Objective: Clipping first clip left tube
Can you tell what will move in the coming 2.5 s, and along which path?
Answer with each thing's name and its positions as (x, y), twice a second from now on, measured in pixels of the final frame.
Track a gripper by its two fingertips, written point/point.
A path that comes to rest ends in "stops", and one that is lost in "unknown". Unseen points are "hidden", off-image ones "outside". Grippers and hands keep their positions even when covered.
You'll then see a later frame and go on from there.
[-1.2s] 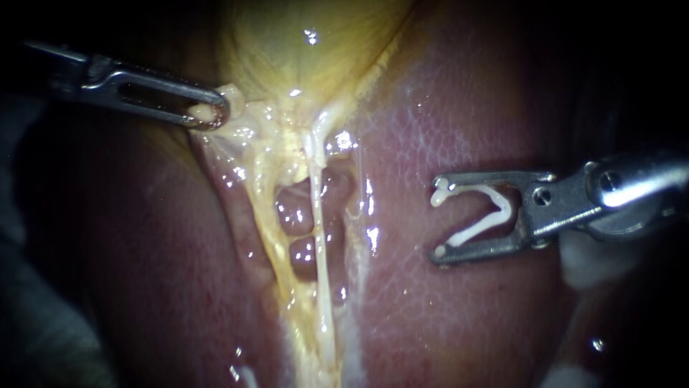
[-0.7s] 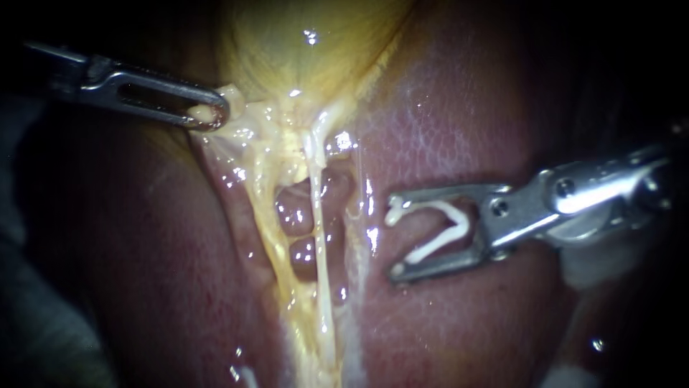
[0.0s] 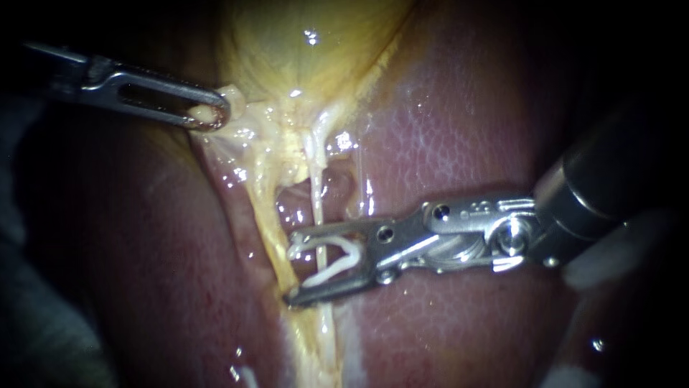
white surgical clip: (325, 259) (307, 272) (290, 285) (276, 295) stops
right gripper: (290, 237)/(285, 301) (273, 249)/(269, 313) (256, 262)/(253, 325) (242, 276)/(240, 330) (240, 295)/(238, 309) (242, 291)/(241, 307)

